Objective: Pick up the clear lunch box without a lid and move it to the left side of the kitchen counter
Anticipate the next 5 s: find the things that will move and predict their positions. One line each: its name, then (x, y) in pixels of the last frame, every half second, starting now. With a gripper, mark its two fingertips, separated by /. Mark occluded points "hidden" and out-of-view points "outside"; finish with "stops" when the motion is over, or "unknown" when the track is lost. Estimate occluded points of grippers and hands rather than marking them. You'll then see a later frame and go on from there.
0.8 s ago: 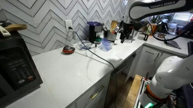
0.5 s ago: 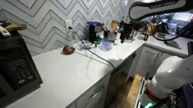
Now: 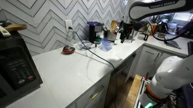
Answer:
clear lunch box with cutlery: (84, 46) (84, 46) (84, 46) (84, 46) (84, 46) (84, 46) (84, 46) (85, 45) (87, 39) (88, 40) (85, 46)
gripper: (127, 39)/(122, 43) (124, 39)/(118, 41) (108, 39)/(101, 39) (102, 39)/(95, 40) (100, 37)/(93, 38) (97, 40)/(90, 41) (95, 44)/(91, 45) (92, 44)/(92, 44) (96, 36)/(95, 36) (104, 29)/(103, 29) (94, 43)/(94, 43)

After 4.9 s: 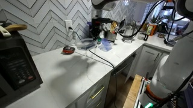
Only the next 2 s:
clear lunch box with cutlery: (86, 44) (79, 55) (81, 60) (81, 67) (80, 74)
gripper: (95, 41)/(95, 41) (89, 51)/(89, 51) (90, 57)/(90, 57) (92, 63)/(91, 64) (92, 67)/(87, 68)

